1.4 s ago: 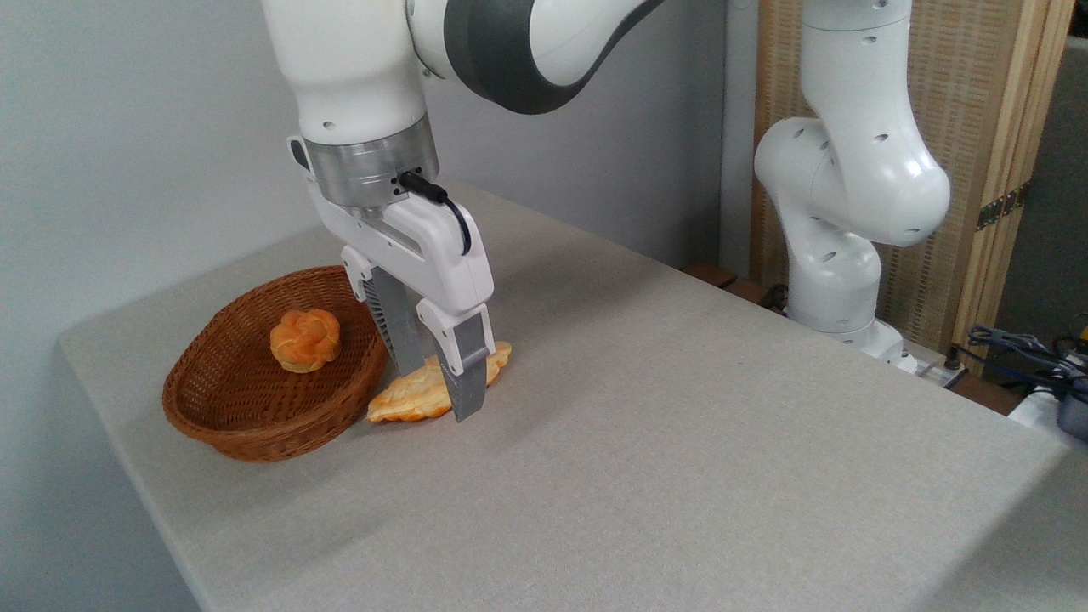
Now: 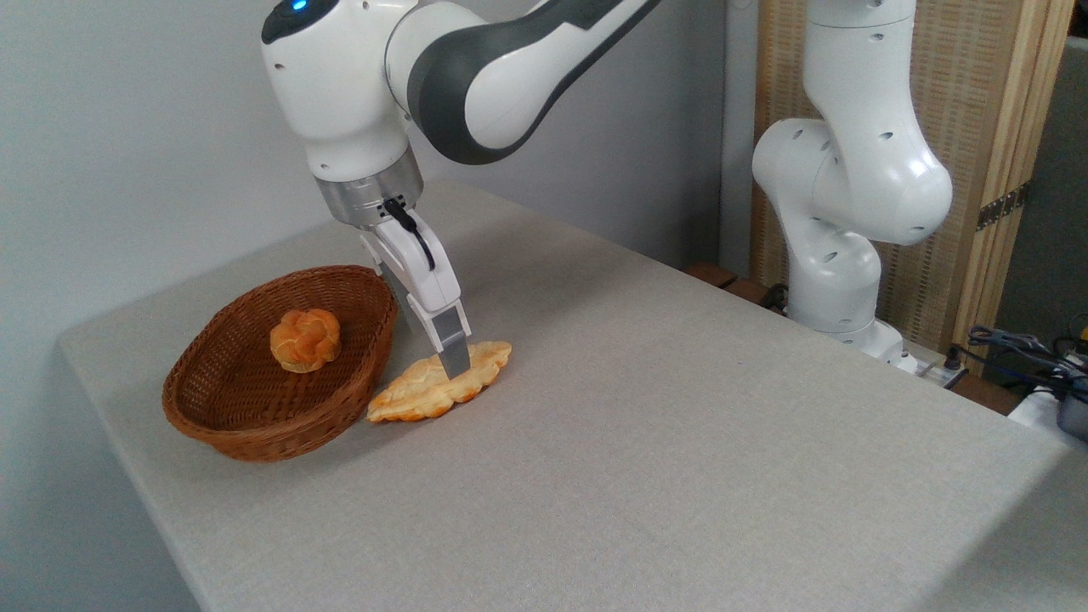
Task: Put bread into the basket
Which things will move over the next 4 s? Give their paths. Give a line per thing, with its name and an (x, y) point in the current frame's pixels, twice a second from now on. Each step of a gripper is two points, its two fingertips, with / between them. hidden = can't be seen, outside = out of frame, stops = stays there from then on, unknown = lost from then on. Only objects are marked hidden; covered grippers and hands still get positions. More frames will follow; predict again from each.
long golden croissant bread: (439, 384) (441, 384) (444, 384) (444, 384) (442, 384) (390, 330) (311, 318) (282, 361) (279, 374)
robot gripper: (457, 376)/(427, 335) (466, 386)/(436, 346) (474, 397)/(445, 358) (474, 397)/(447, 360) (469, 391)/(443, 358) (420, 334)/(396, 303) (344, 321)/(312, 284) (331, 327)/(283, 284) (375, 380)/(319, 338)

